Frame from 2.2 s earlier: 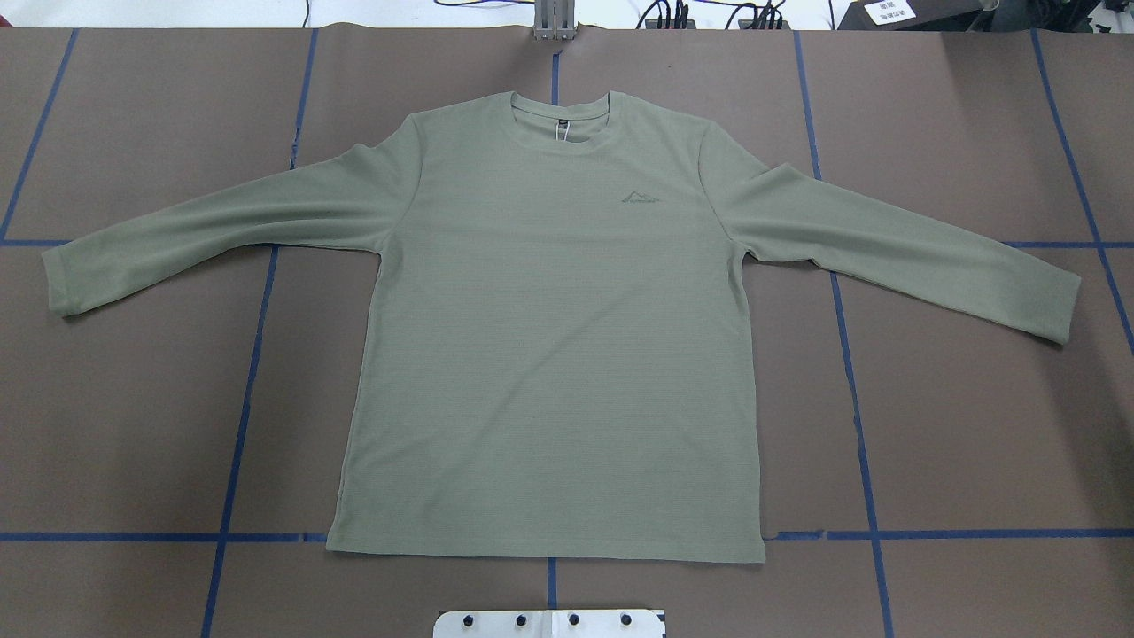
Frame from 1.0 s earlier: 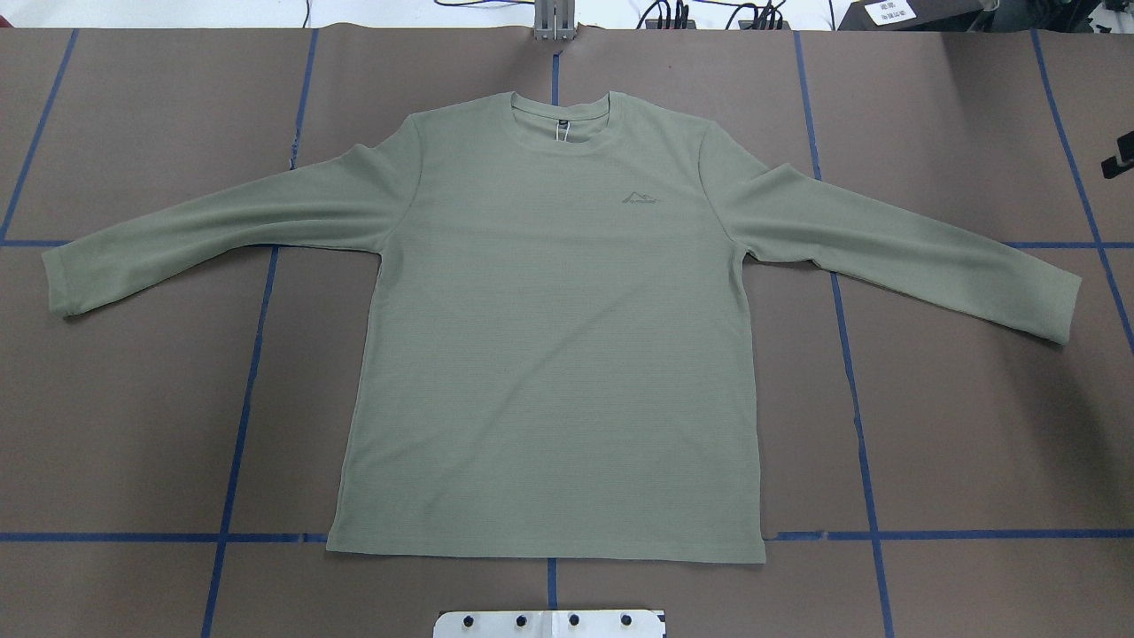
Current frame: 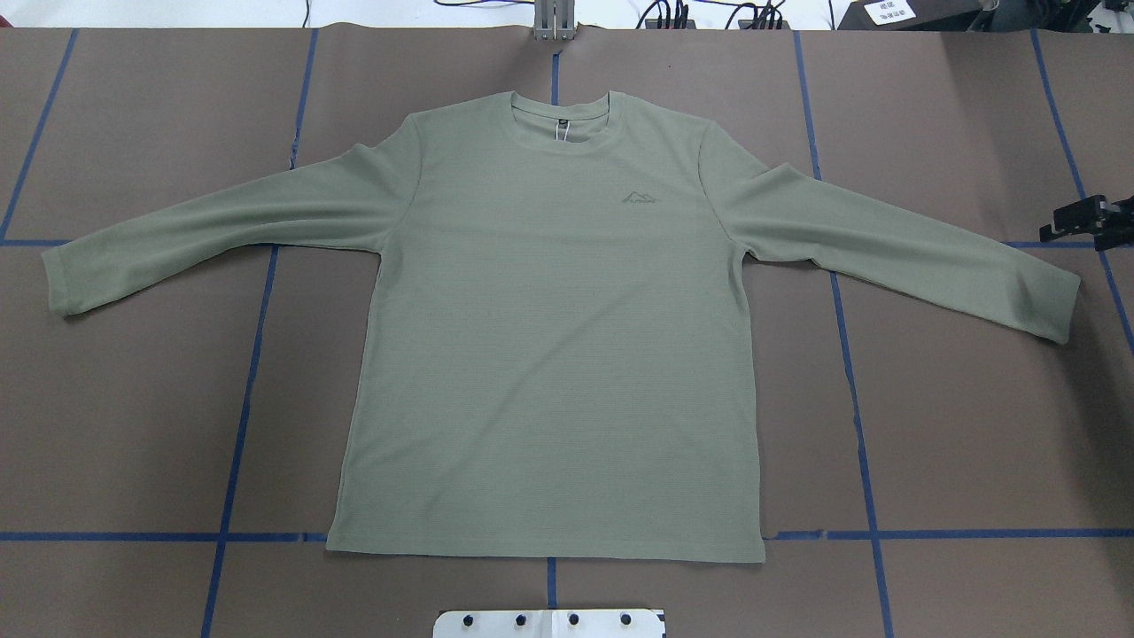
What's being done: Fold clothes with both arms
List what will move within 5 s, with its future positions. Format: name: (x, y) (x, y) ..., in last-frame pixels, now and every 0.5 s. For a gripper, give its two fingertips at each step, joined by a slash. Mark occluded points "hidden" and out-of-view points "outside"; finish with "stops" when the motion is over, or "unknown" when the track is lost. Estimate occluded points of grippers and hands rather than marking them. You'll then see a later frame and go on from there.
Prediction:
green long-sleeve shirt: (556, 323) (556, 323) (556, 323) (556, 323) (556, 323) (554, 323) (549, 323) (541, 325) (532, 326) stops
robot's right gripper: (1040, 238)/(1090, 246) (1046, 266)/(1094, 273) (1046, 276)/(1090, 282) (1049, 279)/(1073, 282) (1049, 269)/(1051, 269) (1021, 226)/(1023, 226) (924, 172)/(927, 173) (747, 135)/(750, 136) (604, 107)/(607, 108) (519, 157)/(522, 158) (481, 187)/(484, 188)

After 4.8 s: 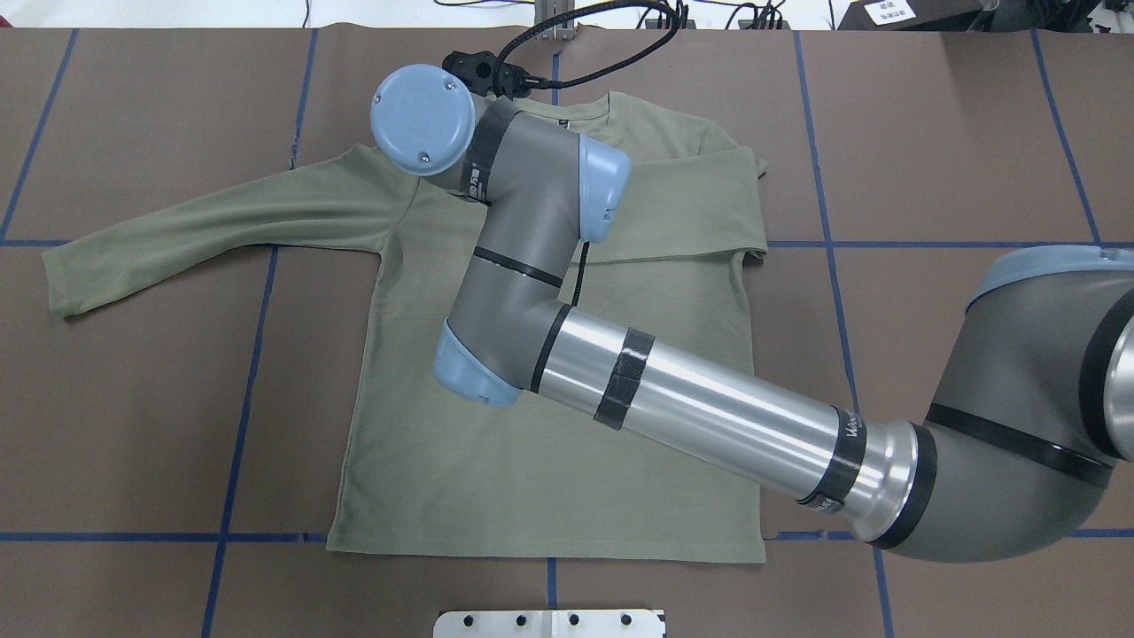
robot's left gripper: outside outside outside outside outside outside/(20, 258) (14, 288)/(68, 295) (34, 297)/(68, 295) (38, 300)/(72, 297) (43, 306)/(76, 303) (51, 309)/(78, 308)
robot's right gripper: (494, 183)/(496, 184) (472, 180)/(477, 182) (435, 139)/(485, 152) (497, 70)/(566, 83) (697, 47)/(767, 46) (848, 66)/(915, 58) (863, 73)/(929, 65) (866, 76)/(932, 68) stops

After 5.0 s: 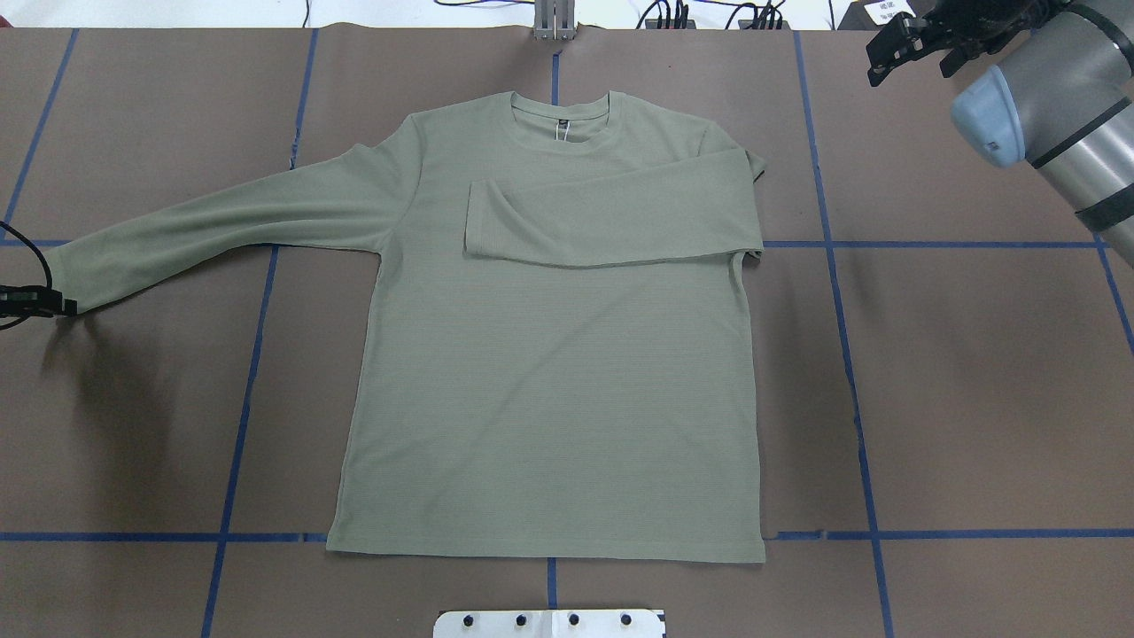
green long-sleeve shirt: (526, 328) (528, 328) (536, 328) (546, 330) (556, 332) stops
robot's left gripper: (51, 309)/(78, 308) (73, 302)/(74, 302) (135, 243)/(136, 243) (291, 140)/(292, 140) (490, 111)/(492, 110) (615, 162)/(616, 162) (673, 220)/(691, 216) (676, 241)/(731, 231) (547, 188)/(612, 186) (389, 148)/(449, 160) (328, 139)/(383, 157)
robot's right gripper: (872, 82)/(938, 73) (872, 82)/(939, 73) (873, 82)/(939, 73) (873, 79)/(940, 70) (875, 78)/(942, 69) (877, 78)/(944, 70) (878, 79)/(945, 71) (865, 83)/(932, 77) (786, 107)/(854, 107) (650, 159)/(718, 158) (579, 217)/(640, 205)

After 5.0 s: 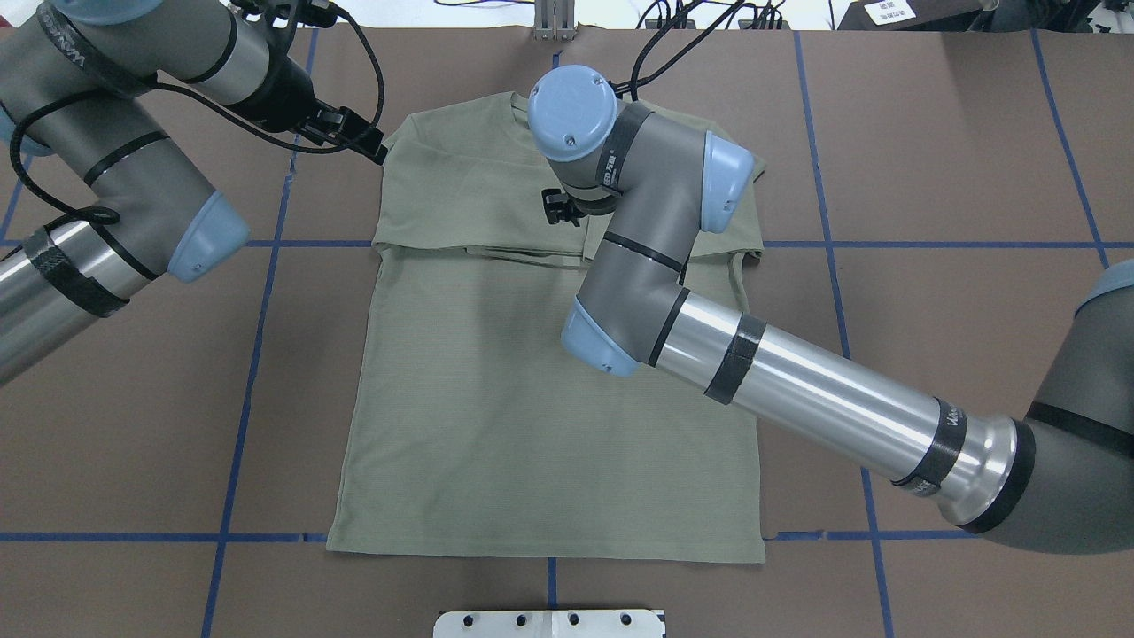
robot's left gripper: (328, 139)/(382, 157) (324, 140)/(379, 158) (325, 140)/(379, 158) (325, 140)/(379, 158) (324, 141)/(379, 159) (324, 141)/(379, 159) (325, 141)/(379, 159) (326, 141)/(381, 158) (326, 140)/(381, 158) (324, 140)/(378, 158) (277, 192)/(336, 201)
robot's right gripper: (579, 220)/(640, 206) (580, 240)/(637, 222) (582, 247)/(617, 236) (574, 253)/(606, 244) (580, 251)/(598, 246) (582, 254)/(597, 250) (603, 239)/(604, 239) (672, 191)/(673, 191) (713, 174)/(715, 173) (682, 180)/(720, 167) (683, 248)/(749, 248)

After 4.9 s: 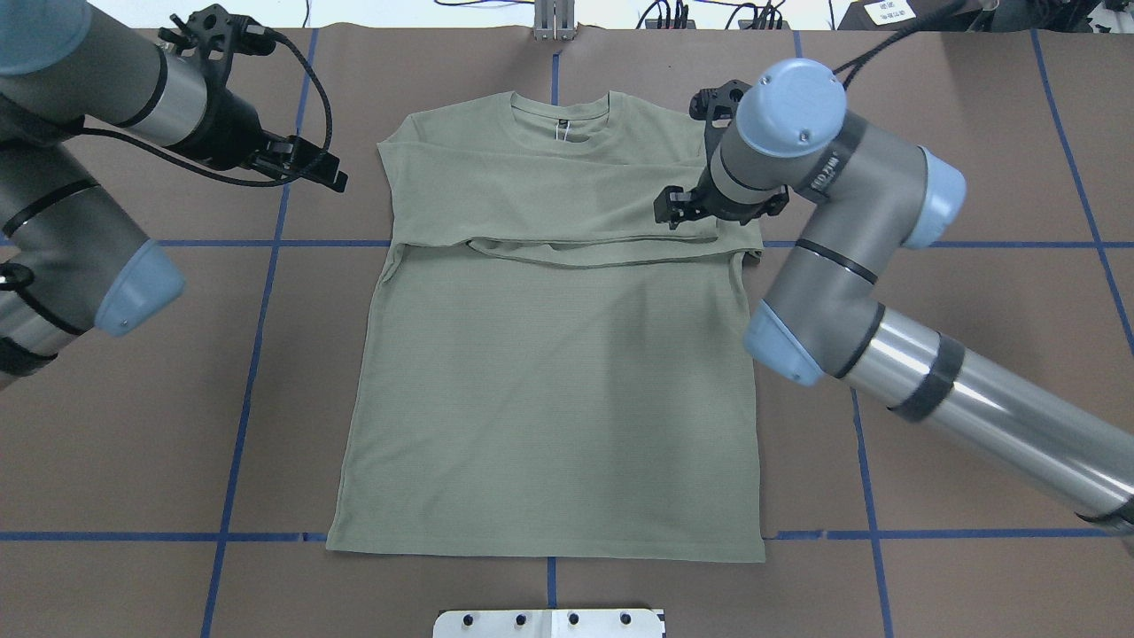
robot's left gripper: (285, 177)/(343, 188) (261, 290)/(318, 289) (298, 451)/(353, 444) (314, 508)/(369, 503) (330, 518)/(372, 515) (328, 525)/(370, 522) (334, 526)/(372, 524) (333, 535)/(371, 533) (350, 535)/(360, 535) (362, 533)/(364, 532) (376, 531)/(379, 530)
robot's right gripper: (675, 228)/(739, 224) (706, 350)/(770, 362) (699, 397)/(761, 416) (700, 397)/(762, 416) (700, 396)/(762, 415) (701, 396)/(763, 415) (701, 396)/(763, 415) (702, 396)/(764, 415) (702, 397)/(764, 416) (710, 403)/(771, 429) (732, 453)/(781, 496)

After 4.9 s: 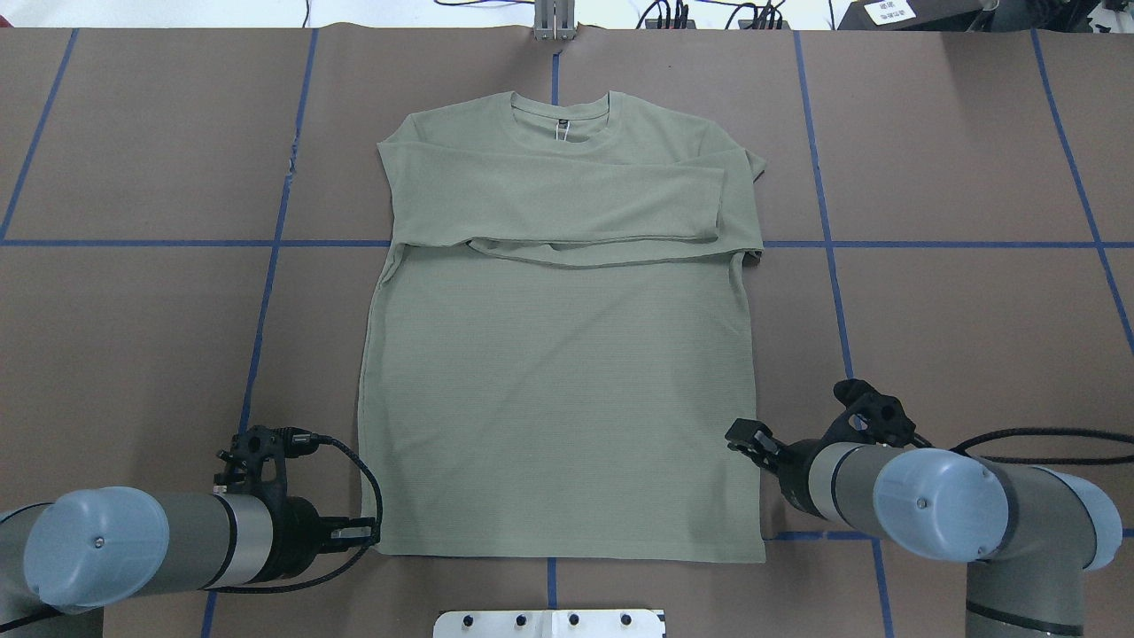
green long-sleeve shirt: (563, 335) (563, 335) (564, 335) (565, 335) (565, 335) (565, 335) (565, 335) (570, 338) (568, 333) (566, 328) (568, 288)
robot's left gripper: (375, 531)/(377, 530) (378, 532)/(381, 531) (381, 532)/(383, 532) (384, 531)/(386, 531) (384, 530)/(387, 530) (385, 530)/(387, 530) (387, 530)/(389, 530) (373, 532)/(375, 532) (322, 539)/(325, 539) (371, 394)/(374, 394) (362, 228)/(365, 228)
robot's right gripper: (732, 442)/(782, 484) (728, 506)/(778, 551) (739, 520)/(787, 563) (736, 529)/(780, 567) (729, 536)/(768, 569) (732, 538)/(762, 564) (748, 546)/(749, 547) (772, 543)/(773, 544) (822, 558)/(824, 559) (769, 441)/(771, 441) (785, 280)/(786, 281)

